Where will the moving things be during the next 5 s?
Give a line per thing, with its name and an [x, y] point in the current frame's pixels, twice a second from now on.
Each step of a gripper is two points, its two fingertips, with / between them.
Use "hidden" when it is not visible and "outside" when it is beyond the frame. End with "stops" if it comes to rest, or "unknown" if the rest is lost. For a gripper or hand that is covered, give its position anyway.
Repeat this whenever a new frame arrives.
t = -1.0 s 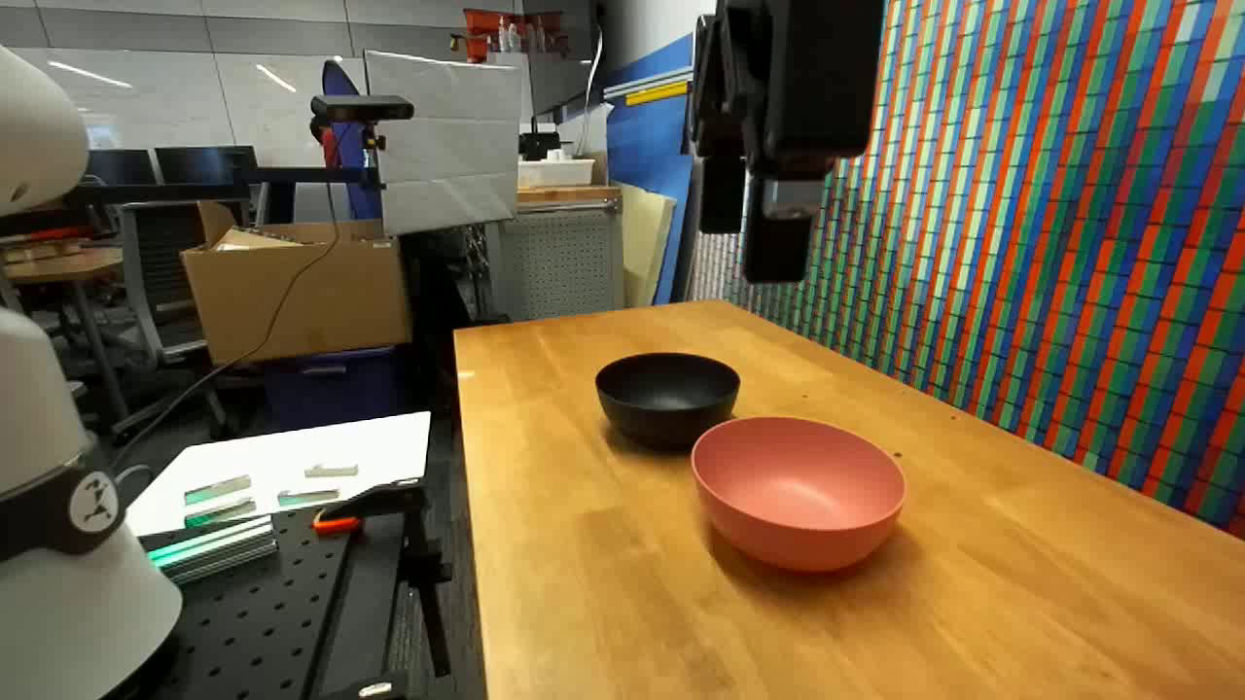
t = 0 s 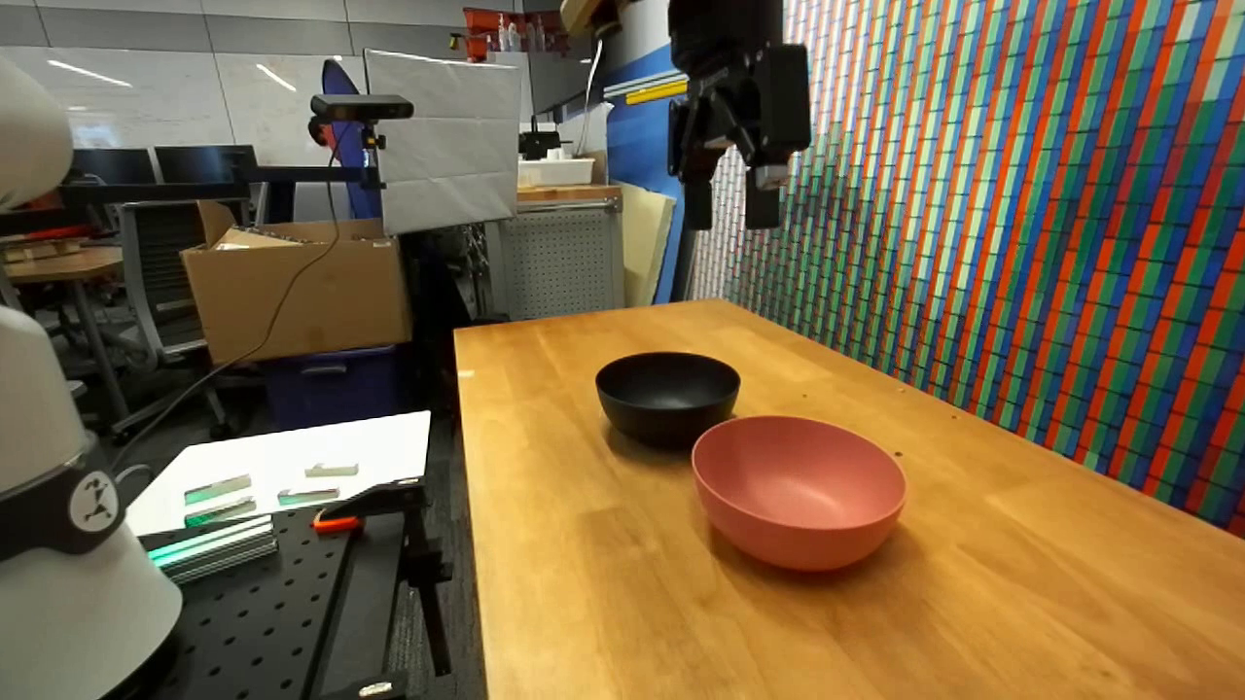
black bowl: [667, 399] [667, 399] [667, 399] [672, 398] [733, 387] [793, 363] [847, 342] [827, 412] [807, 439] [787, 450] [780, 441]
pink bowl: [798, 492] [798, 492] [798, 492] [798, 492] [798, 492] [798, 492] [800, 492] [800, 492] [800, 492] [784, 474] [780, 473]
gripper: [764, 230]/[703, 233] [686, 298]/[633, 297] [657, 368]/[609, 365] [664, 384]/[645, 383] [674, 378]/[671, 378] [742, 359]/[739, 359] [787, 331]/[783, 332] [766, 403]/[762, 404] [745, 425]/[741, 425] [742, 425]/[726, 423] [783, 349]/[735, 354]

